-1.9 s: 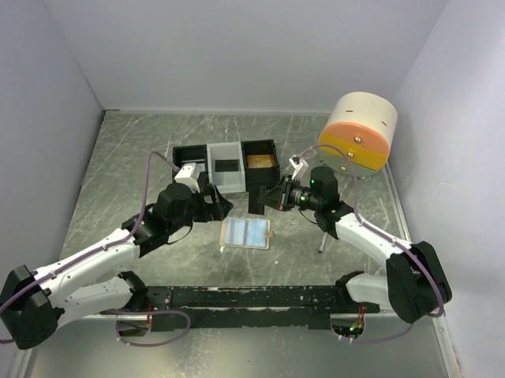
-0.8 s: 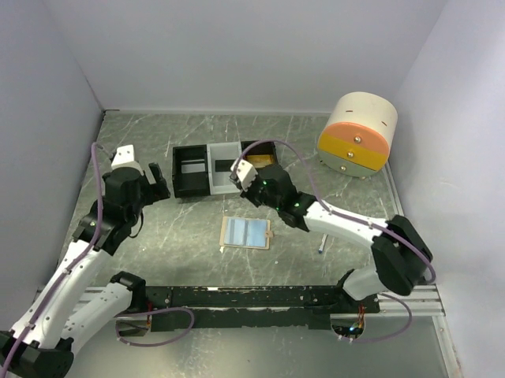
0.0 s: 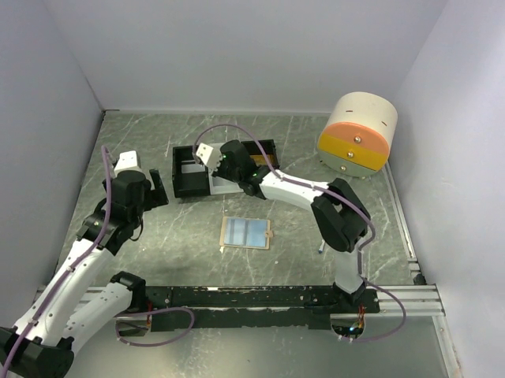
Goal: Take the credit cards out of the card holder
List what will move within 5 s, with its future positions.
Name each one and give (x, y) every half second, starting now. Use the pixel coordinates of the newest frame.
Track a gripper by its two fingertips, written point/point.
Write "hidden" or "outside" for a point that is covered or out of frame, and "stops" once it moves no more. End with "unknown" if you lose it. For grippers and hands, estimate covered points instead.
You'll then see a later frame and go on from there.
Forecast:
robot's right gripper: (226, 165)/(226, 164) (225, 166)/(225, 165) (226, 164)/(227, 163) (225, 168)/(227, 160) (225, 170)/(227, 161) (225, 171)/(228, 161) (220, 160)/(228, 149) (234, 166)/(259, 156) (237, 197)/(263, 193) (243, 200)/(269, 201) (242, 213)/(264, 213)

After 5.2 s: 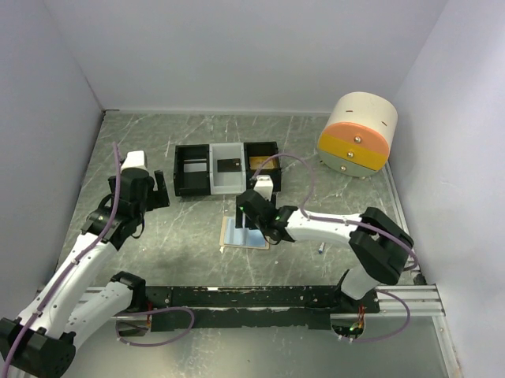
robot's left gripper: (133, 195)/(162, 191) (133, 195)/(161, 191) (133, 195)/(161, 192) (134, 196)/(162, 192) (133, 196)/(161, 192) (135, 196)/(163, 193) (166, 198)/(187, 196) (209, 229)/(218, 229) (222, 236)/(229, 234) (229, 233)/(232, 232) (233, 233)/(239, 232)
robot's right gripper: (239, 217)/(259, 217) (231, 222)/(252, 219) (229, 226)/(249, 223) (225, 226)/(245, 222) (225, 225)/(242, 221) (224, 223)/(239, 222) (222, 222)/(236, 221) (223, 222)/(236, 221) (223, 222)/(237, 221) (223, 222)/(237, 222) (228, 219)/(247, 220)

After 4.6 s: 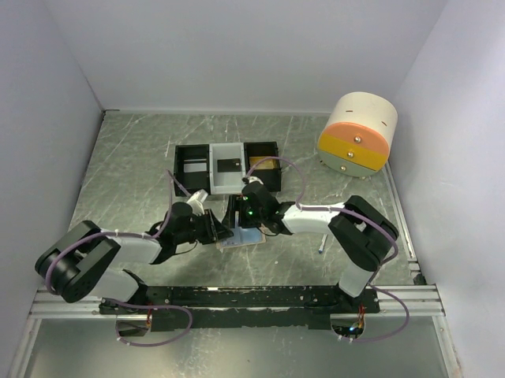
robot's left gripper: (230, 234)/(233, 234) (235, 231)/(242, 230) (246, 233)/(254, 233) (240, 228)/(249, 229) (237, 233)/(247, 233) (245, 235)/(251, 235) (244, 235)/(250, 234) (244, 234)/(250, 233) (245, 234)/(249, 232) stops
robot's right gripper: (223, 223)/(239, 223) (230, 217)/(250, 217) (249, 211)/(268, 214) (248, 219)/(254, 219) (252, 226)/(258, 226) (254, 225)/(260, 226) stops

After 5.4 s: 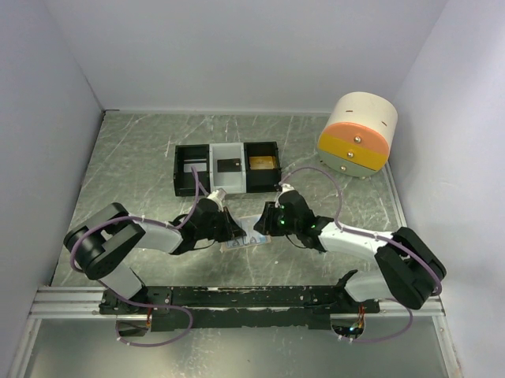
silver credit card: (253, 230) (253, 230) (252, 230) (251, 229) (249, 229) (248, 229) (247, 229) (245, 229) (239, 229) (233, 228) (230, 228)
robot's left gripper: (245, 234)/(245, 234) (243, 234)/(246, 233) (246, 234)/(250, 233) (248, 233)/(248, 233) (250, 232)/(250, 232) (247, 232)/(247, 232) (245, 234)/(248, 233) (248, 232)/(248, 232) (240, 231)/(240, 231) (232, 226)/(232, 226) (225, 224)/(225, 224)
robot's right gripper: (255, 227)/(261, 227) (254, 230)/(260, 230) (255, 230)/(260, 231) (255, 230)/(260, 231) (256, 231)/(262, 231) (255, 230)/(261, 231) (254, 230)/(260, 230) (253, 229)/(259, 230) (253, 229)/(259, 230) (245, 229)/(251, 229) (245, 231)/(250, 231)

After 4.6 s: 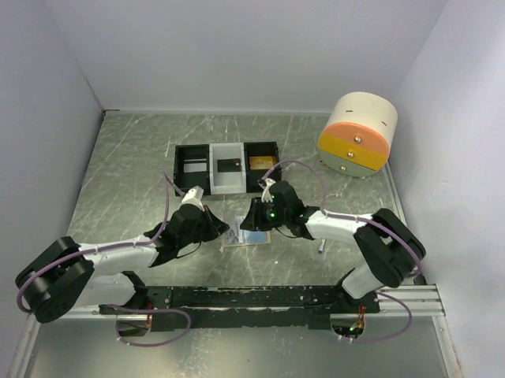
silver credit card: (231, 228) (230, 228) (237, 227) (244, 227) (248, 225) (249, 221) (250, 220) (249, 220) (255, 215) (259, 207) (233, 191)
robot's left gripper: (228, 226)/(228, 226) (226, 225)/(226, 225) (238, 228)/(238, 228) (246, 230)/(246, 230) (249, 229)/(249, 229) (248, 226)/(248, 226) (248, 224)/(248, 224) (244, 225)/(248, 224) (231, 225)/(242, 224) (203, 206)/(223, 201) (151, 187)/(173, 177)
robot's right gripper: (241, 226)/(246, 226) (246, 231)/(252, 231) (251, 227)/(257, 228) (249, 229)/(255, 230) (250, 222)/(254, 224) (252, 219)/(253, 220) (253, 219)/(254, 220) (252, 219)/(253, 219) (255, 215)/(256, 215) (260, 207)/(261, 207) (236, 192)/(237, 191)

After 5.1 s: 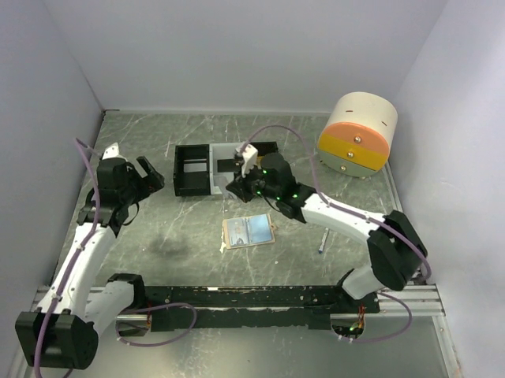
silver credit card: (225, 186) (194, 168) hidden hidden hidden hidden hidden (194, 165) stops
robot's left gripper: (140, 189)/(162, 177) (117, 195)/(143, 183) (113, 195)/(140, 182) (112, 195)/(138, 182) (113, 195)/(139, 182) (110, 194)/(136, 181) (110, 194)/(136, 181) (112, 197)/(139, 184) (110, 196)/(137, 183) (119, 194)/(145, 184) (122, 195)/(148, 184)
robot's right gripper: (226, 187)/(227, 186) (197, 170)/(198, 169) (193, 169)/(193, 168) (193, 165)/(193, 164) (193, 165)/(194, 164) (192, 171)/(194, 161) (190, 171)/(195, 155) (210, 156)/(225, 143) (232, 161)/(251, 153) (238, 201)/(254, 196) (234, 224)/(246, 221)

